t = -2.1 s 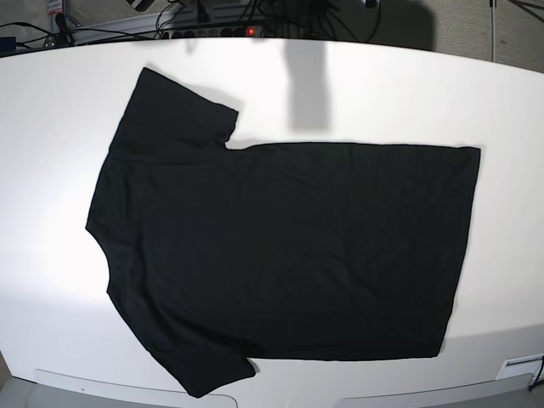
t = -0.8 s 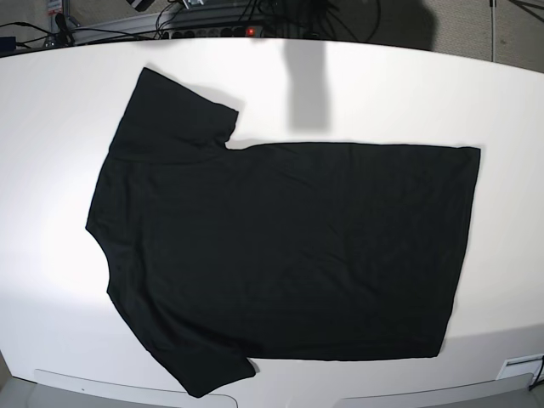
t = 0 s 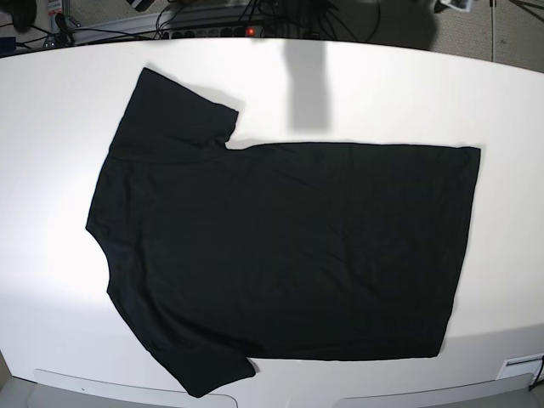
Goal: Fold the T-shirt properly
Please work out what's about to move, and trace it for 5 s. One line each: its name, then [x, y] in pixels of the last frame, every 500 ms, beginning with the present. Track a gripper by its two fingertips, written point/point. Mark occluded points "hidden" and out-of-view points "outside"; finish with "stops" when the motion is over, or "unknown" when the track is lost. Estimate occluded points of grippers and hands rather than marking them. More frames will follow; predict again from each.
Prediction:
black T-shirt: [271, 241] [271, 241] [271, 241] [271, 241] [271, 241] [270, 242] [270, 242] [271, 243] [271, 244] [274, 229] [278, 203]
robot's left gripper: [422, 13]/[405, 4] [439, 73]/[426, 57] [452, 121]/[444, 103] [450, 151]/[444, 135] [440, 142]/[439, 138] [434, 139]/[434, 138] [434, 142]/[433, 141] [435, 146]/[434, 145] [434, 146]/[434, 145] [440, 128]/[439, 127] [455, 89]/[454, 89]
robot's right gripper: outside [155, 79]/[132, 99] [149, 102]/[128, 124] [157, 98]/[134, 119] [156, 98]/[133, 118] [131, 98]/[114, 121] [126, 99]/[121, 122] [139, 112]/[137, 135] [151, 118]/[151, 120] [130, 117]/[129, 118] [111, 69]/[110, 70]

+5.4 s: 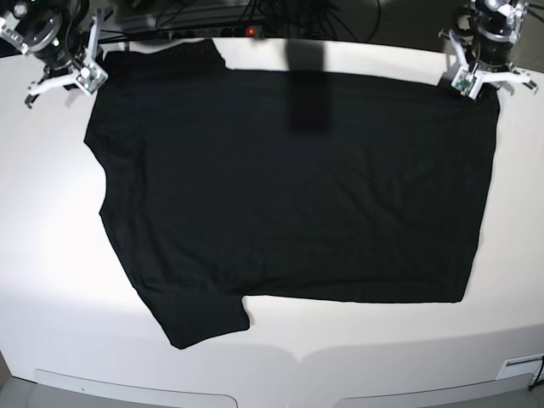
black T-shirt: [281, 183] [283, 204] [286, 216] [288, 219] [289, 219] [290, 219] [292, 203] [290, 172] [279, 161] [275, 157] [275, 157]
robot's left gripper: [469, 101]/[468, 100] [453, 163]/[452, 163] [461, 176]/[460, 175] [487, 191]/[469, 183] [478, 213]/[458, 207] [462, 192]/[462, 192] [453, 157]/[453, 157] [435, 97]/[435, 97] [513, 143]/[513, 143] [492, 215]/[473, 210] [482, 243]/[468, 242]
robot's right gripper: [109, 90]/[108, 91] [113, 149]/[112, 150] [126, 174]/[125, 175] [118, 193]/[106, 200] [148, 201]/[136, 206] [171, 184]/[170, 184] [173, 145]/[172, 145] [136, 114]/[136, 114] [114, 146]/[113, 146] [124, 180]/[102, 189] [124, 177]/[102, 186]

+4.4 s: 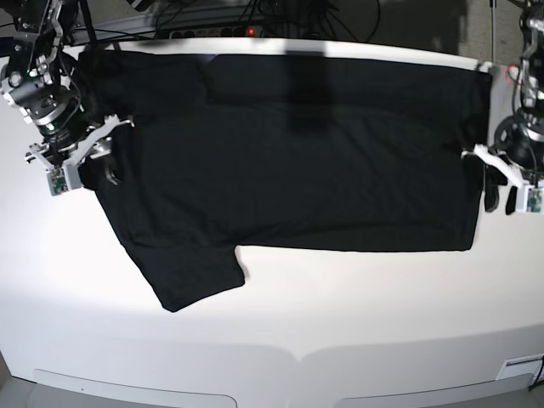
black T-shirt: [275, 157] [275, 157] [275, 157] [275, 157] [275, 157] [275, 157] [275, 157] [275, 159] [275, 160] [281, 160] [286, 139]
robot's left gripper: [495, 207]/[478, 203] [481, 243]/[468, 240] [465, 236]/[452, 234] [451, 234]/[450, 234] [448, 240]/[447, 240] [448, 239]/[447, 239] [448, 239]/[447, 239] [447, 242]/[446, 242] [455, 248]/[454, 248] [474, 257]/[473, 258] [470, 205]/[470, 205]
robot's right gripper: [121, 185]/[99, 194] [124, 177]/[102, 186] [124, 176]/[102, 185] [127, 216]/[106, 225] [144, 289]/[126, 295] [162, 276]/[145, 282] [157, 266]/[140, 272] [151, 268]/[150, 268] [146, 275]/[145, 275] [144, 267]/[143, 267] [111, 211]/[110, 211]

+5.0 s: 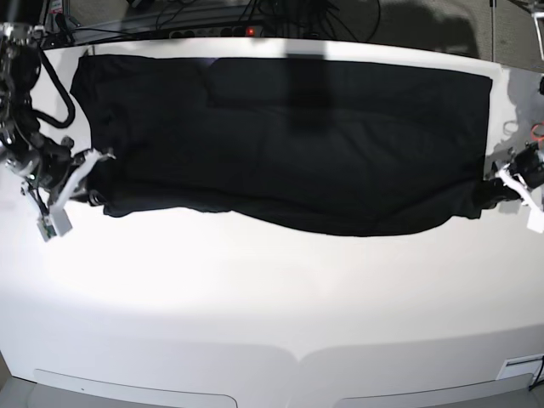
black T-shirt: [286, 139] [286, 119] [284, 114] [283, 112] [283, 112] [301, 114] [321, 118] [300, 117] [281, 116] stops
robot's left gripper: [470, 205]/[470, 205] [495, 162]/[495, 162] [489, 131]/[489, 131] [499, 132]/[480, 126] [487, 117]/[473, 117] [479, 125]/[477, 125] [523, 136]/[521, 136] [398, 120]/[396, 120] [327, 124]/[319, 122] [335, 130]/[315, 119] [386, 135]/[363, 123]
robot's right gripper: [111, 211]/[110, 211] [98, 158]/[97, 159] [101, 122]/[100, 122] [108, 144]/[86, 151] [105, 175]/[83, 182] [136, 172]/[115, 182] [231, 130]/[212, 148] [234, 132]/[214, 150] [234, 132]/[214, 150] [226, 133]/[206, 150] [149, 136]/[129, 146]

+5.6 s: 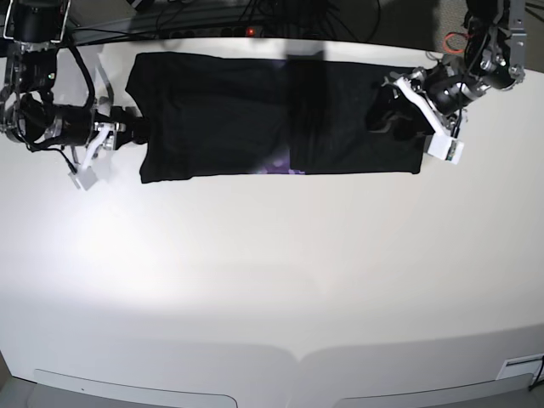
black T-shirt: [277, 116] [278, 117] [238, 130] [294, 139] [320, 142] [320, 144] [319, 143] [318, 142] [318, 150] [327, 158] [337, 164]
robot's left gripper: [385, 134]/[363, 123] [385, 134]/[363, 122] [391, 130]/[368, 117] [397, 131]/[374, 121] [392, 131]/[369, 121] [392, 131]/[369, 121] [453, 165]/[433, 160] [371, 117]/[360, 113] [378, 128]/[367, 126] [381, 191]/[371, 189] [382, 223]/[378, 223]
robot's right gripper: [149, 139]/[136, 142] [178, 129]/[168, 132] [133, 154]/[132, 154] [229, 176]/[228, 176] [370, 165]/[369, 166] [428, 162]/[412, 179] [359, 238]/[358, 239] [299, 216]/[298, 217] [287, 198]/[286, 199] [292, 143]/[291, 143] [316, 145]/[315, 146]

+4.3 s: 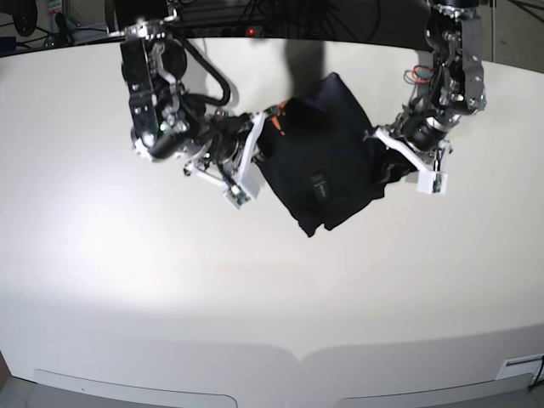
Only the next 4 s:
black T-shirt: [322, 156] [333, 162] [352, 157] [361, 159] [354, 161] [348, 158] stops
robot's left gripper: [378, 170]/[368, 168] [383, 205]/[372, 203] [404, 220]/[402, 220] [428, 199]/[426, 198] [412, 223]/[410, 223] [434, 210]/[429, 208] [470, 109]/[470, 109] [467, 5]/[466, 5] outside
robot's right gripper: [286, 164]/[286, 165] [308, 133]/[307, 134] [258, 168]/[257, 169] [188, 154]/[187, 155] [188, 149]/[187, 149] [188, 147]/[187, 147] [141, 105]/[140, 106] outside outside

